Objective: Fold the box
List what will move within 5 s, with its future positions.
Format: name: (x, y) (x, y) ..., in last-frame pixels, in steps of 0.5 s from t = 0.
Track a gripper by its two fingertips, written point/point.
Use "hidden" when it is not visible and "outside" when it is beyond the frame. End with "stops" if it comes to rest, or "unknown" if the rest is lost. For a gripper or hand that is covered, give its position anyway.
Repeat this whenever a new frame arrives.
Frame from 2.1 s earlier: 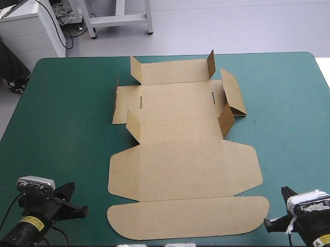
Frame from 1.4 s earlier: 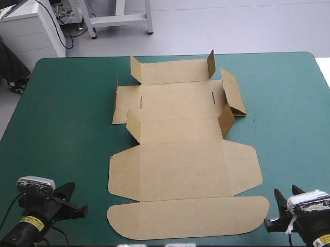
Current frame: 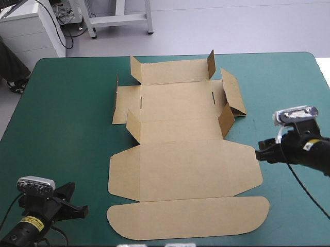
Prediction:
brown cardboard box: (183, 152) (183, 152) (183, 152) (183, 152) (183, 152) (190, 157) (189, 153) (174, 175) (173, 180) stops
right gripper: (260, 143)/(287, 138) (249, 113)/(270, 111) (232, 113)/(251, 110) (227, 121)/(244, 119) (219, 125)/(234, 122) (224, 124)/(227, 123) (213, 108)/(215, 105) (186, 123)/(187, 120) (178, 121)/(180, 116) (178, 110)/(181, 103) (178, 100)/(183, 90)

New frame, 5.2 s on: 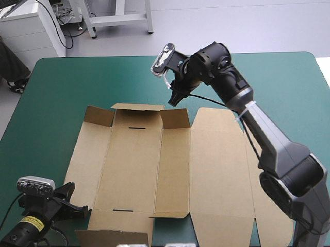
left gripper: (71, 183)/(74, 184) (71, 183)/(74, 184) (72, 183)/(75, 184) (78, 186)/(81, 187) (79, 187)/(82, 188) (74, 184)/(90, 191) (67, 177)/(92, 186) (53, 154)/(76, 156) (54, 151)/(70, 153) (65, 161)/(75, 163) (78, 175)/(90, 174)
right gripper: (178, 95)/(184, 84) (220, 117)/(232, 107) (263, 139)/(280, 129) (270, 179)/(274, 177) (270, 190)/(273, 188) (269, 190)/(273, 188) (268, 191)/(272, 189) stops

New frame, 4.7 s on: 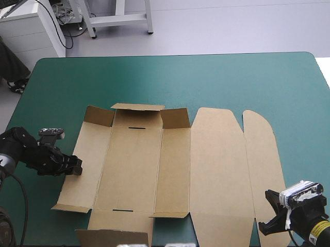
brown cardboard box: (174, 179) (175, 179) (176, 179) (173, 181) (189, 168) (184, 167) (174, 168) (163, 171) (159, 174) stops
left gripper: (72, 167)/(80, 170) (84, 174)/(94, 172) (97, 166)/(99, 165) (92, 166)/(94, 164) (111, 117)/(113, 118) (145, 104)/(146, 106) (160, 97)/(161, 100) (153, 100)/(154, 102) (148, 107)/(148, 109) (148, 109)/(149, 112) (150, 105)/(150, 108)

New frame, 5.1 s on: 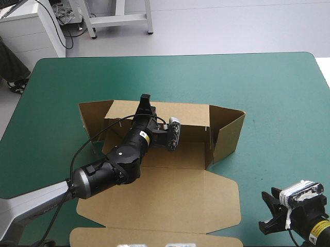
right gripper: (263, 192)/(273, 188) (266, 177)/(285, 171) (257, 134)/(280, 129) (241, 98)/(266, 94) (233, 92)/(252, 88) (225, 99)/(241, 95) (226, 109)/(242, 107) (223, 129)/(240, 126) (209, 143)/(225, 139) (201, 141)/(216, 136) (200, 131)/(216, 127)

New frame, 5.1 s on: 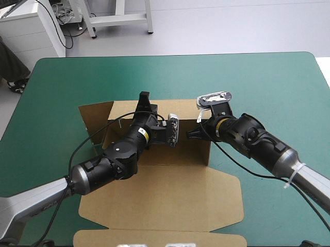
brown cardboard box: (157, 175) (157, 175) (159, 174) (163, 173) (168, 171) (180, 171) (192, 168) (203, 164) (202, 164) (201, 165) (200, 166)
left gripper: (151, 103)/(152, 106) (151, 104)/(151, 106) (153, 108)/(153, 112) (159, 118)/(159, 127) (166, 127)/(165, 142) (149, 92)/(158, 113) (114, 90)/(122, 102) (80, 106)/(83, 107) (67, 156)/(70, 158) (58, 189)/(62, 192) (61, 190)/(64, 193)
right gripper: (201, 127)/(216, 125) (204, 130)/(212, 128) (206, 130)/(211, 129) (208, 126)/(213, 125) (210, 122)/(214, 121) (223, 120)/(227, 119) (231, 114)/(235, 113) (235, 107)/(239, 106) (230, 107)/(233, 106) (227, 102)/(235, 100) (233, 93)/(249, 90)

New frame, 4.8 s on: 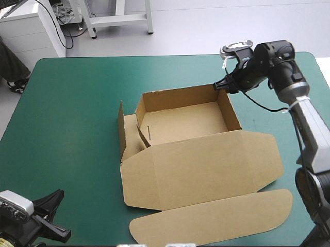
brown cardboard box: (200, 166) (200, 166) (200, 166) (200, 167) (204, 153) (210, 136) (210, 139) (212, 148) (210, 149) (206, 150) (206, 150)
left gripper: (60, 190)/(63, 192) (62, 191)/(66, 194) (63, 192)/(67, 195) (63, 194)/(66, 197) (63, 193)/(66, 196) (61, 191)/(69, 195) (51, 187)/(79, 199) (53, 181)/(81, 194) (58, 148)/(81, 153) (79, 120)/(94, 118) (93, 138)/(106, 135)
right gripper: (230, 93)/(245, 90) (238, 95)/(256, 90) (226, 114)/(242, 110) (227, 118)/(234, 116) (239, 108)/(243, 107) (255, 93)/(259, 92) (257, 95)/(261, 94) (255, 103)/(259, 101) (254, 103)/(258, 102) stops

